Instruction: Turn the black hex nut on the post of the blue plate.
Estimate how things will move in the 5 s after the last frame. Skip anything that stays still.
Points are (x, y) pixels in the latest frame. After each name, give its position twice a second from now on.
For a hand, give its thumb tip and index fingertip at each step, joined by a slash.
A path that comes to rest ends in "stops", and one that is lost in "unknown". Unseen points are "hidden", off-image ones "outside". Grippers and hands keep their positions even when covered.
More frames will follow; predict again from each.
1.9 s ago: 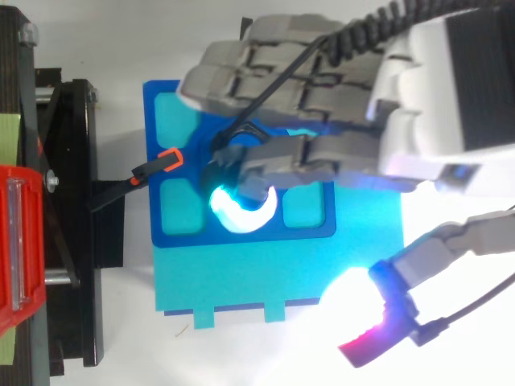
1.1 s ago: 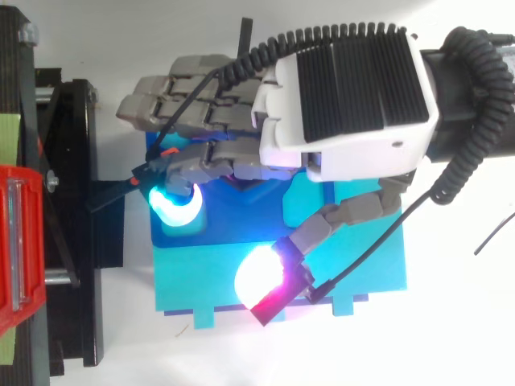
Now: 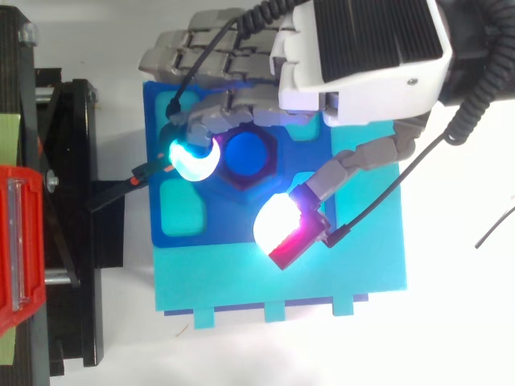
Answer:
robot hand with glowing fingertips: (269, 235)/(194, 166) (274, 216)/(196, 150) (282, 198)/(203, 133) (297, 196)/(214, 129) (312, 194)/(226, 125) (325, 195)/(230, 123) (348, 203)/(252, 129) (367, 220)/(271, 140) (384, 244)/(286, 154) (401, 269)/(301, 168) (319, 280)/(227, 187)

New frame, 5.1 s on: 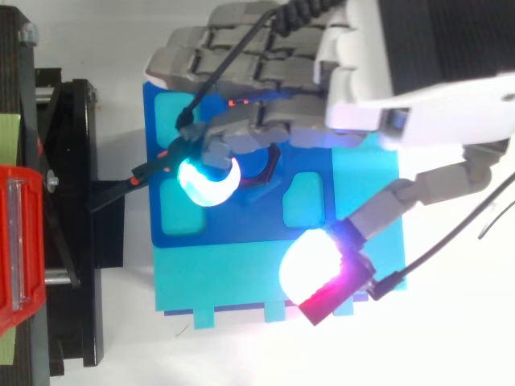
robot hand with glowing fingertips: (298, 281)/(208, 191) (285, 227)/(170, 185) (296, 199)/(183, 161) (292, 196)/(181, 159) (287, 195)/(179, 159) (290, 197)/(184, 158) (288, 192)/(184, 151) (289, 189)/(187, 144) (288, 188)/(191, 136) (288, 187)/(195, 138) (288, 185)/(200, 142)

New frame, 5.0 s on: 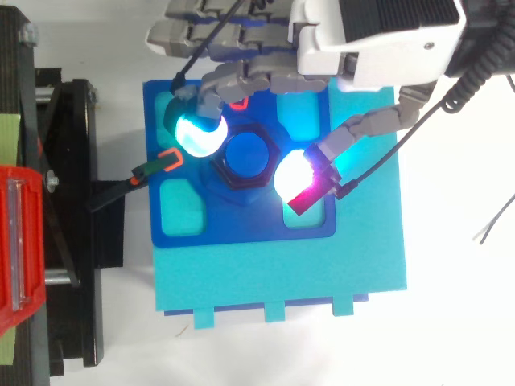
robot hand with glowing fingertips: (288, 185)/(200, 142) (287, 184)/(204, 141) (290, 186)/(209, 132) (294, 190)/(218, 119) (312, 193)/(231, 116) (330, 197)/(249, 114) (348, 202)/(278, 126) (363, 212)/(293, 133) (364, 219)/(289, 130) (319, 223)/(238, 125) (266, 234)/(180, 151)

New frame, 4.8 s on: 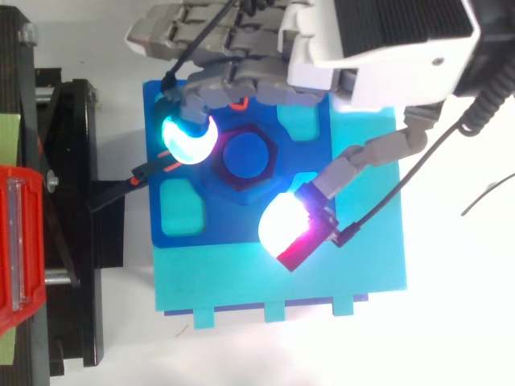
robot hand with glowing fingertips: (274, 235)/(188, 149) (254, 234)/(168, 154) (262, 232)/(180, 157) (268, 222)/(187, 148) (274, 211)/(195, 140) (284, 198)/(207, 127) (293, 184)/(219, 115) (326, 201)/(248, 114) (340, 206)/(270, 121) (358, 206)/(285, 117) (305, 218)/(205, 158)

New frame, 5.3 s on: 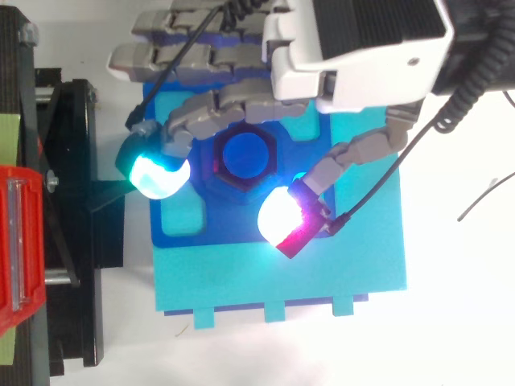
robot hand with glowing fingertips: (273, 226)/(158, 183) (274, 219)/(167, 179) (275, 214)/(174, 175) (276, 210)/(177, 171) (276, 206)/(182, 162) (276, 202)/(188, 151) (277, 201)/(191, 148) stops

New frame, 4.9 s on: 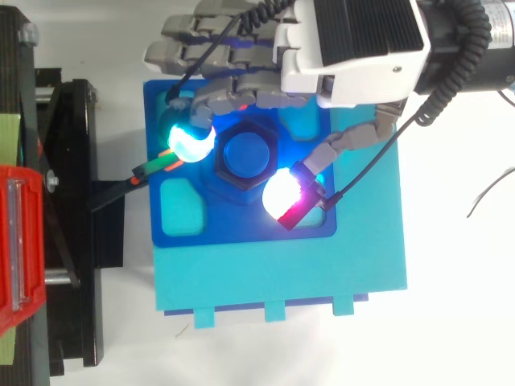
robot hand with glowing fingertips: (276, 202)/(192, 148) (276, 205)/(192, 148) (271, 211)/(185, 150) (342, 206)/(237, 122) (412, 200)/(289, 95) (468, 205)/(342, 88) (502, 225)/(398, 111) (513, 251)/(420, 135) (513, 263)/(421, 144) stops

